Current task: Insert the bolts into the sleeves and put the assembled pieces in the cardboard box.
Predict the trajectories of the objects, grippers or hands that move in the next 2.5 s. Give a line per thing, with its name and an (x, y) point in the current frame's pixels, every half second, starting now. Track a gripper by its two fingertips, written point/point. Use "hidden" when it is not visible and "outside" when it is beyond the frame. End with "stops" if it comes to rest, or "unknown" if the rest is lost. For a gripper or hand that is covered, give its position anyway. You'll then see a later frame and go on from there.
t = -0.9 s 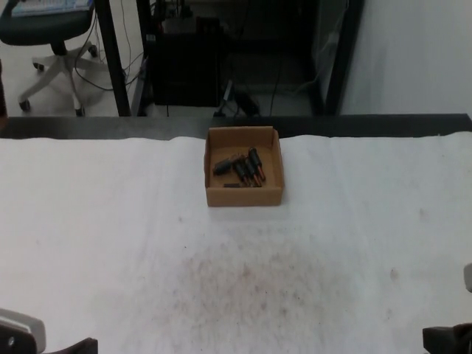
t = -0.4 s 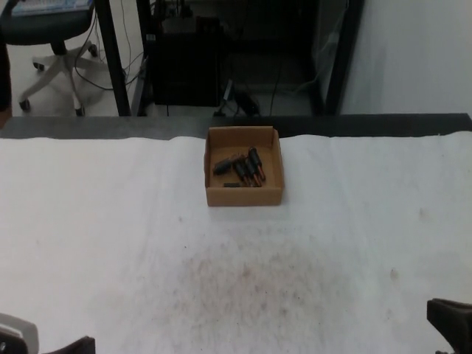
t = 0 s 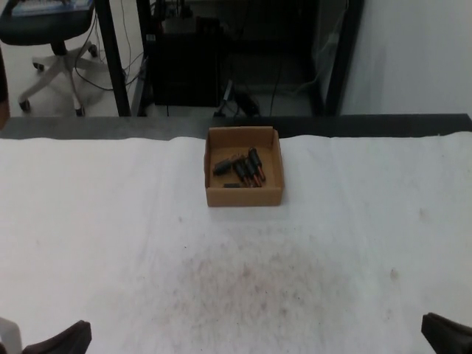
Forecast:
left gripper: (84, 322)/(90, 326) (84, 322)/(90, 326) (83, 352)/(89, 353) (83, 352)/(89, 353) (67, 344)/(72, 348) (60, 342)/(66, 346)
right gripper: (428, 315)/(423, 319) (431, 326)/(426, 330) (434, 330)/(428, 334) (443, 327)/(438, 330) (451, 303)/(446, 306) (450, 304)/(445, 307)

